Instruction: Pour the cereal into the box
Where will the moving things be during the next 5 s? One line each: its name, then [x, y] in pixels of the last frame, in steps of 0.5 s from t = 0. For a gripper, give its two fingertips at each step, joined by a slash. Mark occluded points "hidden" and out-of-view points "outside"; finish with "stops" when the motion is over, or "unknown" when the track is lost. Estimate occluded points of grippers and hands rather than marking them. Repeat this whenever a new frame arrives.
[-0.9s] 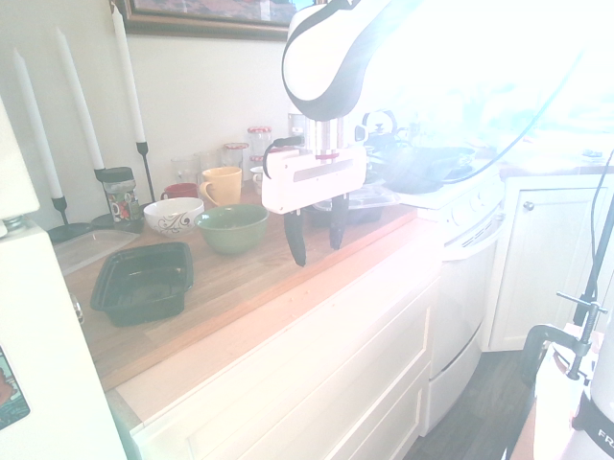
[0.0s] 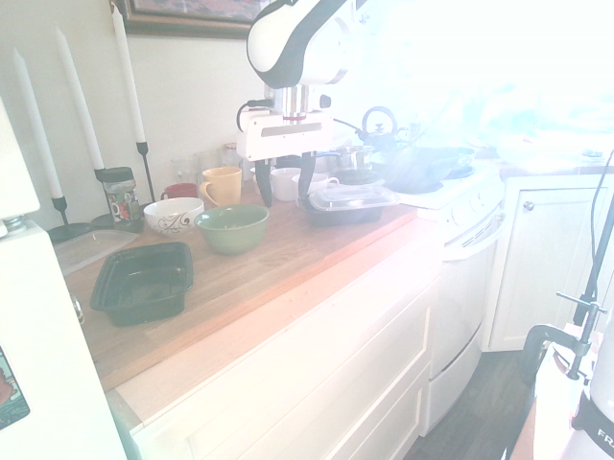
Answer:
green bowl: [232, 229] [232, 229] [232, 229] [233, 228] [234, 222] [231, 213] [227, 204] [193, 198] [164, 206] [154, 211] [157, 216]
tan cereal: hidden hidden hidden hidden hidden hidden hidden [182, 218] [170, 222] [159, 240] [156, 267]
robot gripper: [268, 207]/[302, 197] [248, 216]/[280, 208] [241, 222]/[273, 218] [244, 224]/[273, 224] [249, 219]/[269, 220] [249, 207]/[264, 208] [249, 195]/[260, 195] [216, 187]/[224, 183] [186, 190]/[192, 184] [176, 192]/[181, 184] [179, 195]/[184, 188]

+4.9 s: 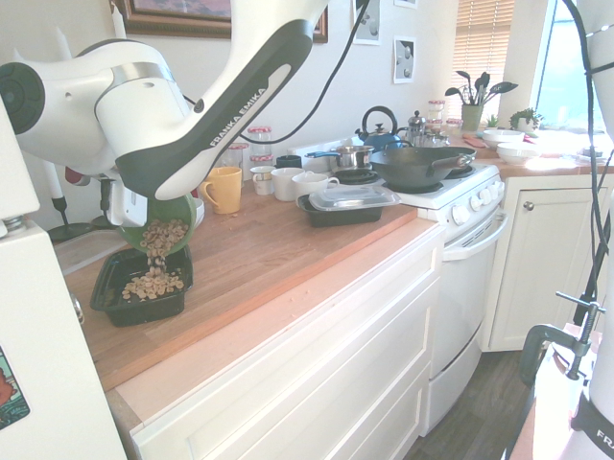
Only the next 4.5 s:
green bowl: [156, 216] [159, 218] [160, 219] [161, 210] [162, 200] [190, 186] [209, 187] [228, 211] [234, 228] [238, 227]
tan cereal: [156, 264] [154, 279] stops
robot gripper: [178, 195]/[183, 187] [180, 198]/[185, 191] [182, 199]/[187, 192] [182, 188]/[187, 181] [181, 177]/[186, 171] [211, 172]/[218, 168] [234, 180]/[243, 180] [252, 204]/[262, 206] [256, 221]/[266, 223] [258, 222]/[270, 223]

